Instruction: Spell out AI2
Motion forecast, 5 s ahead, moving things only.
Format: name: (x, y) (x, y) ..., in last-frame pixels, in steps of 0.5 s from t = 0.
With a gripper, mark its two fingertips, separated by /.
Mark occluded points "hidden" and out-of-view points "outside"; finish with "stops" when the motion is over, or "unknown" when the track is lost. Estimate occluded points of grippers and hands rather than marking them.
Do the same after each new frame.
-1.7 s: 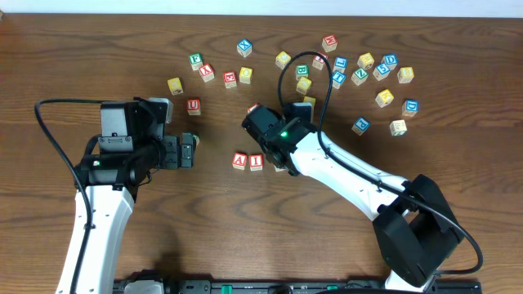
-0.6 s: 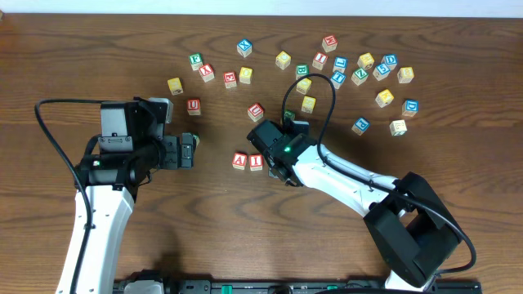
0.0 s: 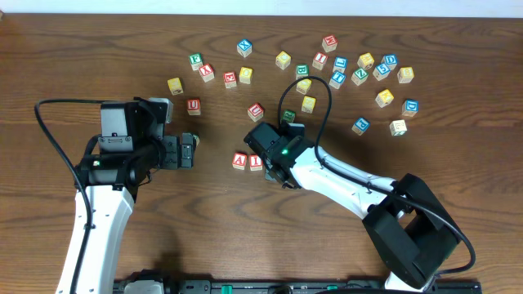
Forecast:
robot's right gripper: (290, 166)/(290, 166) (289, 165)/(289, 165) (287, 163)/(287, 163) (286, 163)/(286, 163) (285, 163)/(285, 163) (285, 162)/(285, 162) (284, 161)/(284, 161) (281, 161)/(281, 161) (298, 162)/(298, 162) (321, 147)/(321, 147) (334, 134)/(334, 134)

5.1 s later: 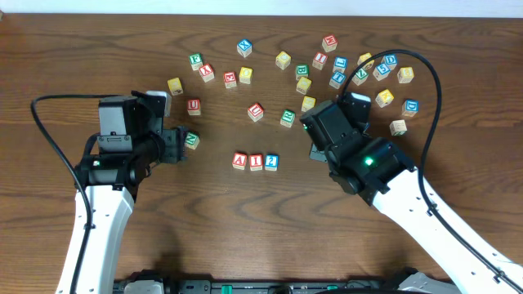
robot's left gripper: (162, 132)/(182, 134) (183, 162)/(184, 162) (213, 162)/(214, 162) (211, 156)/(212, 157) (215, 148)/(217, 149) (235, 158)/(236, 158) (233, 162)/(234, 163) (234, 167)/(236, 167) (237, 168)/(238, 168) (238, 166)/(239, 167) (239, 163)/(240, 164)
robot's right gripper: (336, 135)/(336, 135) (350, 131)/(350, 131) stops

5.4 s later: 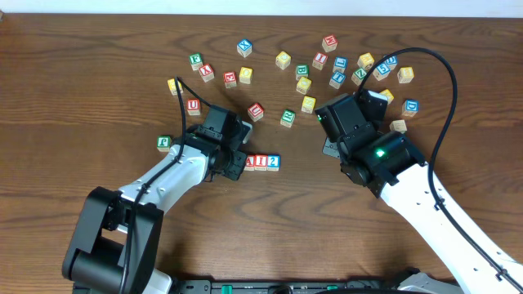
robot's left gripper: (235, 162)/(236, 163) (224, 169)/(225, 170) (221, 169)/(222, 169) (218, 161)/(219, 161) (217, 148)/(219, 148) (221, 146)/(222, 147) (227, 137)/(228, 137) (234, 139)/(235, 140) (240, 141)/(241, 142) (243, 148)/(244, 148) (242, 152)/(243, 153)
robot's right gripper: (351, 134)/(351, 134) (351, 131)/(351, 131) (326, 136)/(326, 136) (325, 139)/(325, 139) (332, 137)/(332, 137) (339, 139)/(339, 139) stops

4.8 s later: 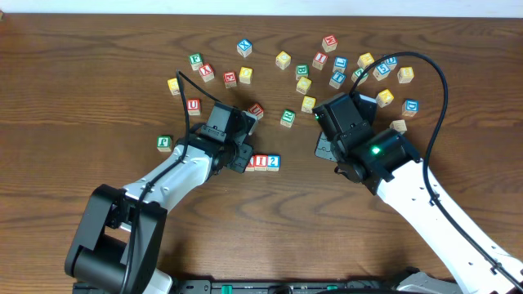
robot's left gripper: (242, 151)/(243, 152) (242, 152)/(243, 153) (242, 148)/(243, 148) (244, 141)/(245, 141) (256, 144)/(257, 144) (258, 145)/(259, 146) (257, 148)/(258, 148) (256, 150)/(257, 151) (262, 154)/(263, 155) (261, 151)/(261, 152) (253, 131)/(254, 131)

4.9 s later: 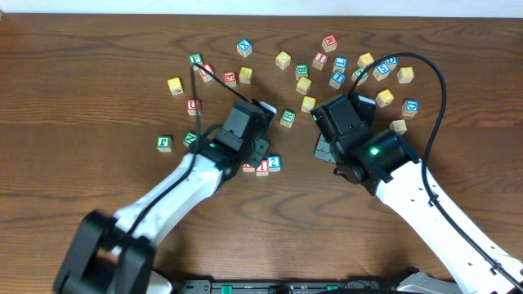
robot's left gripper: (256, 135)/(257, 136) (202, 119)/(204, 120) (168, 123)/(169, 123) (173, 140)/(174, 140) stops
robot's right gripper: (337, 141)/(337, 141) (335, 146)/(335, 146) (307, 158)/(307, 158) (285, 171)/(285, 171) (276, 185)/(276, 185) (265, 190)/(265, 190) (270, 192)/(270, 192) (270, 190)/(270, 190) (268, 189)/(268, 189) (268, 188)/(268, 188) (269, 185)/(269, 185)

